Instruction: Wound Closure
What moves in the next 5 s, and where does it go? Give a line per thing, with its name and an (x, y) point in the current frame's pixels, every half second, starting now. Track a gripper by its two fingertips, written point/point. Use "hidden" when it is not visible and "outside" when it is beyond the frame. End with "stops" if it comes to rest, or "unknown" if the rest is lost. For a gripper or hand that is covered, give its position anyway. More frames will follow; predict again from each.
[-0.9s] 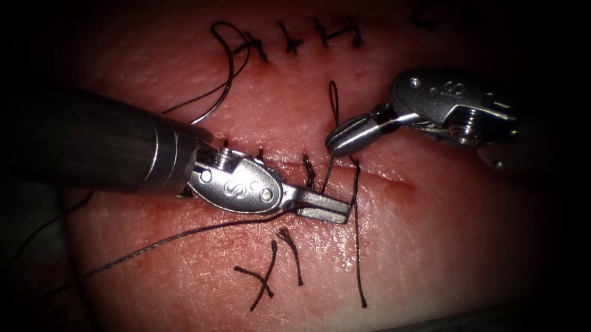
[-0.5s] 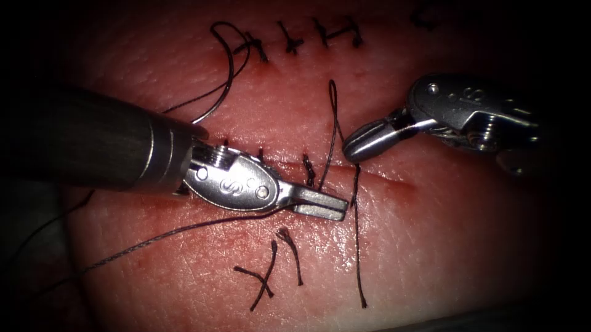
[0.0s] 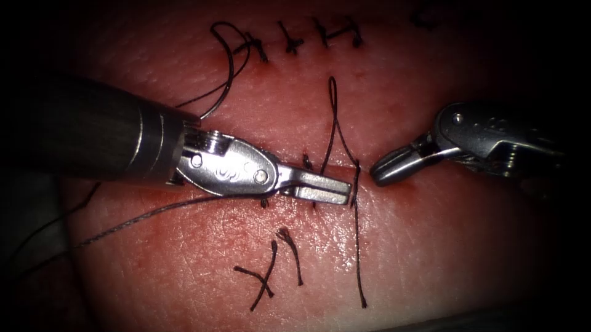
left gripper: (350, 187)/(347, 201) (354, 199)/(352, 213) (356, 208)/(353, 221) (345, 200)/(343, 213) (341, 191)/(339, 203) (344, 181)/(343, 192) (346, 173)/(345, 185) (347, 170)/(345, 182) (346, 178)/(344, 190) (342, 188)/(340, 200) (337, 195)/(335, 207)
right gripper: (372, 173)/(378, 184) (328, 160)/(331, 169) (283, 133)/(284, 142) (294, 114)/(296, 124) (308, 110)/(322, 139) (324, 134)/(358, 187) (332, 164)/(374, 212) (334, 206)/(382, 244) (334, 235)/(383, 265) (331, 255)/(381, 279) (328, 271)/(378, 293)

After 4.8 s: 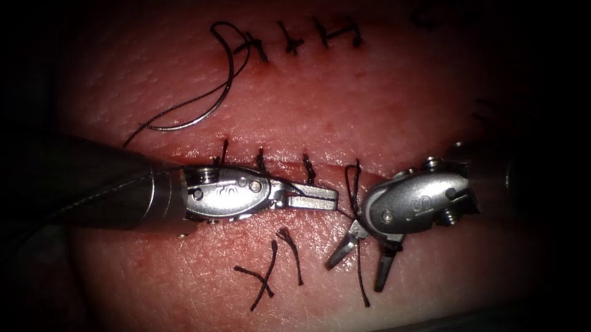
black suture thread: (227, 176) (226, 178) (225, 180) (223, 183) (224, 183) (224, 186) (221, 193) (218, 200) (215, 197) (212, 190) (212, 186)
left gripper: (338, 194)/(336, 206) (335, 197)/(334, 209) (333, 201)/(331, 213) (328, 208)/(326, 220) (324, 210)/(322, 221) (325, 220)/(323, 231) (317, 250)/(315, 261) (309, 281)/(306, 292) outside outside outside
right gripper: (328, 267)/(378, 290) (329, 278)/(379, 298) (331, 288)/(380, 305) (333, 296)/(373, 308) (356, 304)/(362, 306) (360, 293)/(367, 296) (357, 256)/(363, 261) (354, 219)/(360, 226) (357, 189)/(362, 196) (361, 160)/(367, 167) (357, 141)/(362, 148)

